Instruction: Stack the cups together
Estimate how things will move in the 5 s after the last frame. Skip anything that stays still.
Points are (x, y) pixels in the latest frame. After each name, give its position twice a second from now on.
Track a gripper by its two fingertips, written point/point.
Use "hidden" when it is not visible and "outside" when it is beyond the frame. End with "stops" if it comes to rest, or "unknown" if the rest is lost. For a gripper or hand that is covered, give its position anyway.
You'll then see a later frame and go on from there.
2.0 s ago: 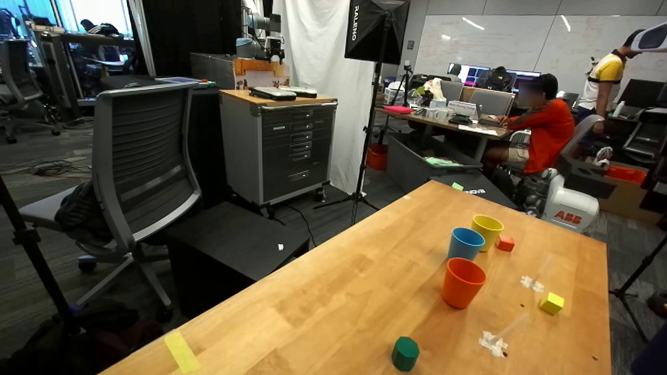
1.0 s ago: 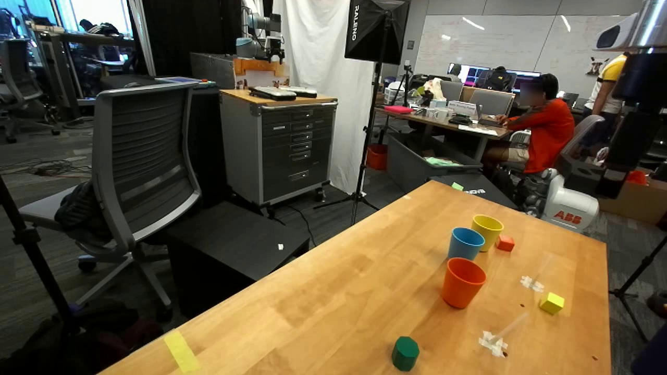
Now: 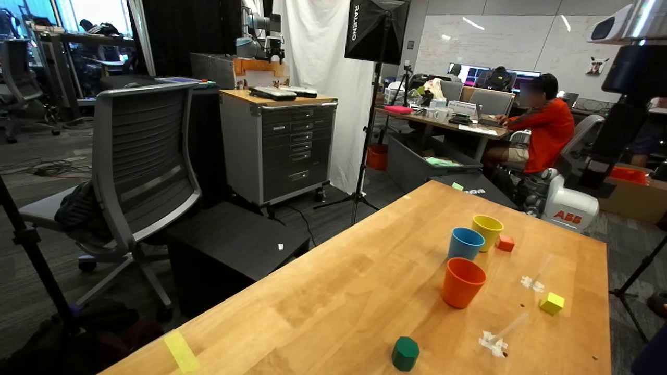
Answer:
gripper: (598, 173)/(588, 186) (559, 156)/(546, 168) (511, 174)/(492, 187) (489, 207)/(469, 223) (475, 231)/(455, 248) (464, 248)/(443, 266) (464, 260)/(442, 277) (465, 272)/(445, 292) (460, 286)/(449, 299) (458, 290)/(457, 291) (456, 282)/(455, 283)

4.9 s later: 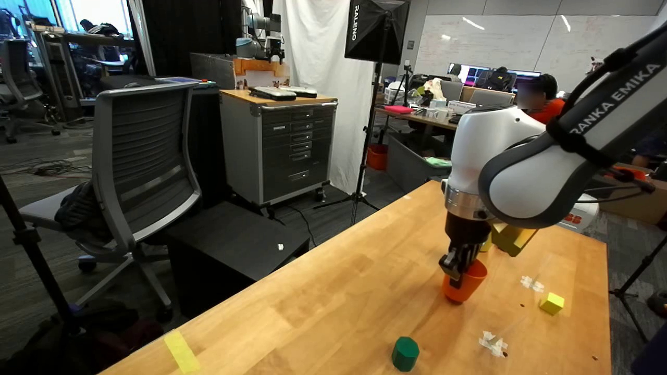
orange cup: (464, 278) (464, 247) (471, 211) (472, 205) (470, 211) (468, 217) (470, 221) (473, 225) (473, 229) (473, 234) (469, 238)
gripper: (457, 284)/(456, 286) (456, 252)/(455, 253) (462, 209)/(461, 210) (465, 199)/(463, 199) (461, 210)/(459, 210) (458, 218)/(456, 218) (458, 219)/(457, 219) (463, 225)/(462, 225) (464, 232)/(463, 232) (464, 238)/(462, 238) (467, 237)/(457, 239)

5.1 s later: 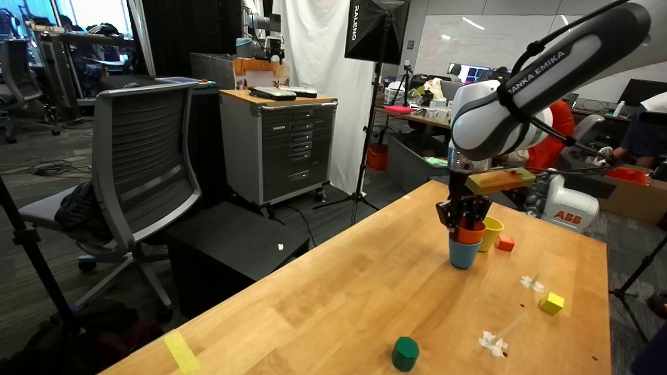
orange cup: (468, 239) (470, 241) (470, 241) (470, 241) (470, 241) (471, 240) (475, 223) (478, 206) (482, 191) (493, 190) (500, 193)
blue cup: (465, 248) (468, 248) (468, 248) (468, 248) (468, 248) (469, 248) (472, 230) (474, 213) (478, 198) (488, 196) (496, 198)
gripper: (468, 237)/(455, 240) (474, 231)/(445, 237) (473, 230)/(444, 236) (474, 237)/(446, 244) (466, 244)/(453, 247) (461, 246)/(459, 246) (461, 243)/(458, 244) (462, 215)/(460, 216) (470, 193)/(467, 194) (481, 191)/(479, 191) (489, 193)/(486, 193)

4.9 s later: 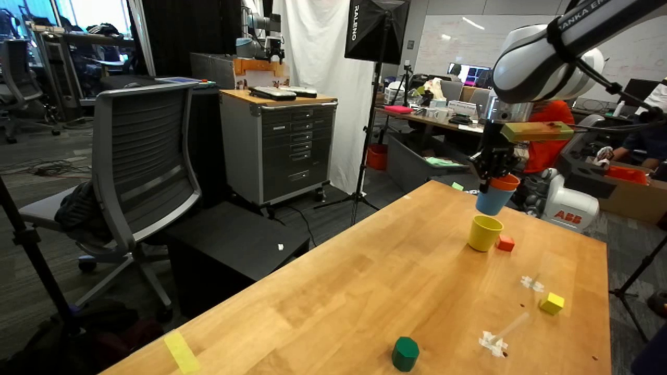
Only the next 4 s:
orange cup: (499, 192) (501, 196) (498, 201) (495, 206) (493, 215) (491, 219) stops
blue cup: (495, 197) (497, 201) (495, 206) (492, 211) (489, 221) (488, 225) stops
gripper: (487, 192)/(484, 192) (489, 196)/(487, 197) (486, 204)/(483, 204) (484, 208)/(482, 208) (483, 215)/(480, 215) (482, 220)/(480, 220) (484, 222)/(477, 223) (490, 214)/(466, 216) (485, 190)/(460, 193)

